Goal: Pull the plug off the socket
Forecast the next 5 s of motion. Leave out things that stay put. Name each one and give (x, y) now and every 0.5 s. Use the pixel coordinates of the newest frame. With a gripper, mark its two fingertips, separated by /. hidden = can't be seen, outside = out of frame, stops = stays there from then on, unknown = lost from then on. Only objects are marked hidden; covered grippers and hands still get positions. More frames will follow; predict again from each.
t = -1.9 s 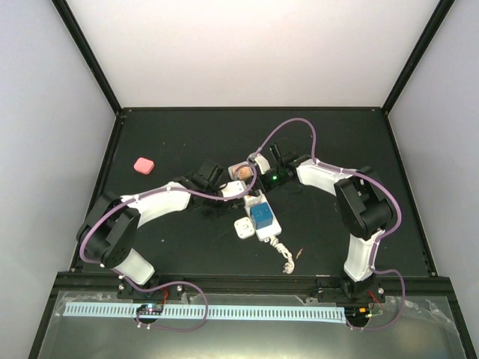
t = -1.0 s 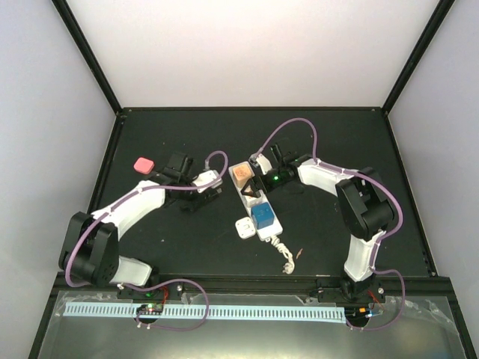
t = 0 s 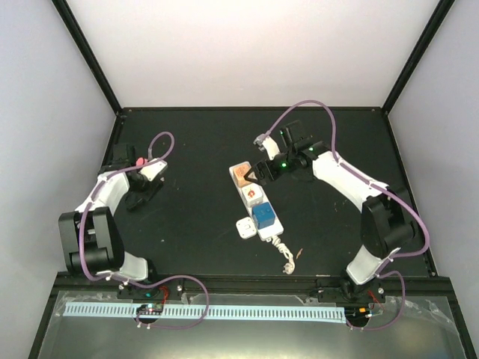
left gripper: (159, 179)/(160, 189) (155, 180)/(157, 190) (156, 181)/(156, 192) (162, 180)/(157, 194) (184, 191)/(170, 206) (216, 209)/(196, 222) (237, 220)/(213, 236) (252, 225)/(226, 245) (253, 225)/(229, 244) (251, 223)/(232, 245) (246, 220)/(235, 247)
right gripper: (245, 177)/(260, 184) (257, 174)/(272, 181) (259, 181)/(274, 187) (260, 186)/(275, 192) (262, 193)/(278, 199) (264, 203)/(280, 208) (263, 207)/(278, 212) stops

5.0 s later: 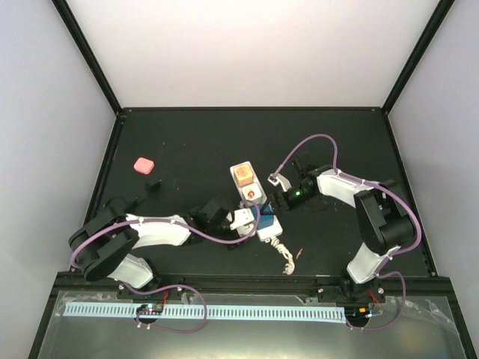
white power strip: (256, 201) (256, 201) (257, 197) (263, 188) stops
blue cube adapter: (263, 215) (263, 215) (266, 209) (272, 200) stops
orange cube adapter: (243, 175) (243, 175) (244, 171) (249, 163) stops
white cube adapter: (252, 194) (252, 194) (254, 189) (259, 181) stops
flat white square plug: (246, 228) (246, 227) (249, 223) (257, 215) (257, 215) (257, 215) (253, 216) (248, 216) (243, 211) (230, 204) (213, 195)
left gripper: (245, 220)/(235, 248) (244, 218)/(241, 241) (246, 213)/(249, 233) (253, 205)/(260, 224) (254, 205)/(260, 224) (254, 206)/(260, 224) (250, 207)/(256, 225) (245, 207)/(251, 225) (240, 202)/(245, 221) (227, 194)/(232, 215) (210, 184)/(214, 208)
right gripper: (261, 209)/(275, 214) (261, 209)/(275, 214) (264, 204)/(278, 209) (271, 193)/(284, 199) (269, 195)/(283, 201) (268, 196)/(283, 201) (268, 197)/(283, 201) (268, 197)/(283, 200) (269, 194)/(284, 198) (259, 191)/(275, 197) (244, 189)/(262, 195)

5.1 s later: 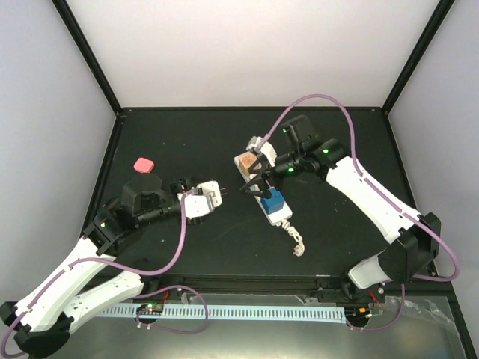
flat white square plug: (210, 194) (212, 193) (214, 193) (216, 195) (218, 195) (217, 195) (210, 189) (193, 185) (170, 195) (160, 201) (159, 203)
left gripper: (207, 182)/(211, 206) (209, 181)/(213, 205) (211, 181)/(216, 206) (213, 183)/(217, 207) (216, 183)/(218, 208) (216, 183)/(217, 207) (210, 177)/(211, 201) (197, 175)/(190, 196) (175, 188)/(166, 207) (167, 196)/(156, 212) (168, 199)/(156, 215)
right gripper: (241, 188)/(259, 195) (228, 189)/(240, 194) (224, 190)/(232, 194) (224, 191)/(229, 195) (222, 193)/(227, 196) (220, 192)/(226, 197) (221, 192)/(226, 196) (228, 187)/(234, 190) (232, 192)/(238, 194) (234, 192)/(241, 195) (238, 191)/(249, 195)

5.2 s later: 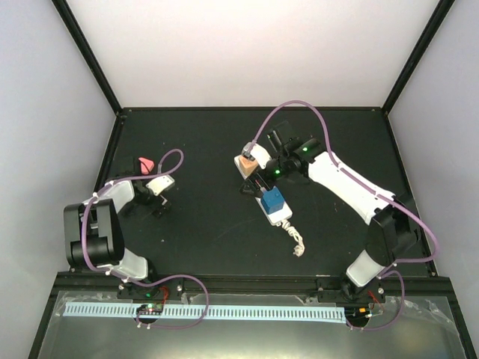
white power strip: (263, 188) (263, 188) (263, 188) (258, 189) (246, 197) stops
blue cube adapter: (272, 200) (272, 200) (273, 200) (272, 200) (263, 206) stops
orange cube adapter: (249, 163) (249, 163) (248, 164) (241, 168) (226, 178) (226, 178) (226, 178) (226, 178) (225, 177) (223, 175) (206, 169)
white cube adapter: (259, 181) (259, 181) (259, 181) (255, 183) (243, 191) stops
left gripper: (168, 200)/(156, 216) (172, 197)/(157, 211) (180, 185)/(164, 199) (194, 182)/(178, 198) (213, 187)/(196, 204) (221, 181)/(205, 199) (229, 175)/(215, 193) (230, 173)/(217, 192) (230, 173)/(217, 191) (228, 171)/(215, 188) (212, 166)/(199, 182)
right gripper: (240, 190)/(253, 195) (249, 177)/(261, 188) (248, 179)/(260, 190) (244, 183)/(256, 194) (233, 193)/(246, 203) (235, 195)/(248, 205) stops

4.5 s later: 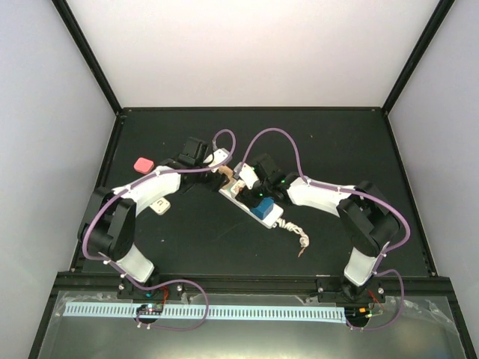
orange cube adapter: (223, 175) (206, 169) (190, 162) (180, 160) hidden hidden hidden hidden hidden (168, 168) hidden
left gripper: (228, 171)/(216, 188) (212, 166)/(199, 182) (196, 161)/(183, 176) (185, 161)/(171, 175) (179, 164)/(165, 177) (177, 164)/(163, 177) (176, 164)/(162, 177) (180, 166)/(165, 181) (189, 169)/(174, 185) (200, 165)/(185, 178) (213, 170)/(198, 184)
right gripper: (236, 197)/(250, 208) (235, 197)/(249, 208) (235, 197)/(249, 207) (234, 197)/(249, 207) (234, 197)/(249, 207) (234, 197)/(249, 207) (234, 197)/(249, 207) (234, 197)/(249, 207) (234, 198)/(249, 208) (235, 199)/(250, 210) (247, 205)/(262, 216)

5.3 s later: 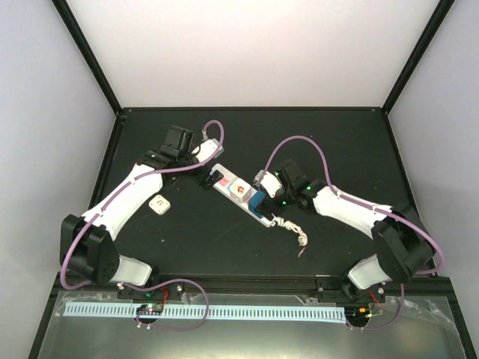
white power strip: (243, 195) (238, 193) (232, 190) (229, 189) (228, 189) stops
blue cube adapter: (260, 205) (254, 202) (248, 199) (246, 198) (244, 197) stops
white cube adapter: (240, 190) (235, 187) (229, 185) (226, 183) (225, 182) (222, 179) (214, 178) (188, 191) (157, 214) (139, 230) (137, 230)
left gripper: (222, 174)/(207, 188) (226, 177)/(210, 194) (230, 181)/(214, 199) (232, 182)/(218, 200) (232, 179)/(217, 196) (229, 177)/(214, 194) (220, 175)/(204, 191) (196, 187)/(179, 201) (168, 211)/(153, 224) (146, 223)/(139, 241) (144, 223)/(138, 241)
right gripper: (255, 209)/(270, 220) (249, 208)/(264, 218) (244, 207)/(258, 217) (241, 206)/(255, 216) (240, 205)/(254, 215) stops

